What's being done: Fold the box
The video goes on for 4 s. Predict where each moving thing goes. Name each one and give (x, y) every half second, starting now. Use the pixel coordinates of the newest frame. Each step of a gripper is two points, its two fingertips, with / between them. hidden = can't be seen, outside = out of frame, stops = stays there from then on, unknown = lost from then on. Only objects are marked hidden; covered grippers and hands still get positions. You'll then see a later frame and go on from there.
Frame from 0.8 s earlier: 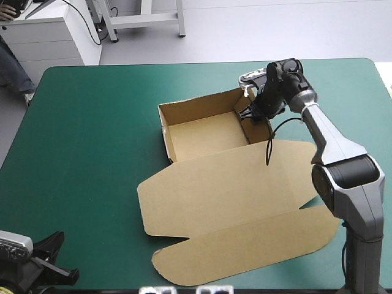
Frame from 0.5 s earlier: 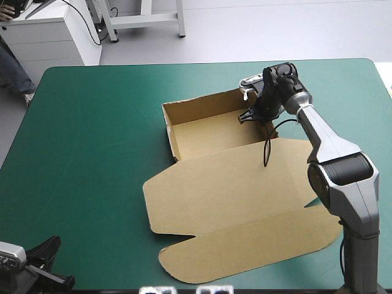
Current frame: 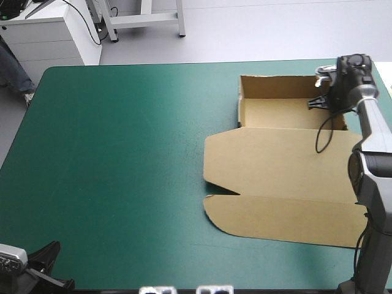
open brown cardboard box: (292, 162) (332, 164) stops
right gripper: (333, 114)/(336, 114) (391, 119)/(391, 121) (389, 108)/(391, 112) outside (364, 155)/(391, 113) (314, 256)/(336, 197) (319, 267)/(336, 218) (330, 271)/(357, 225) (327, 268)/(353, 225)

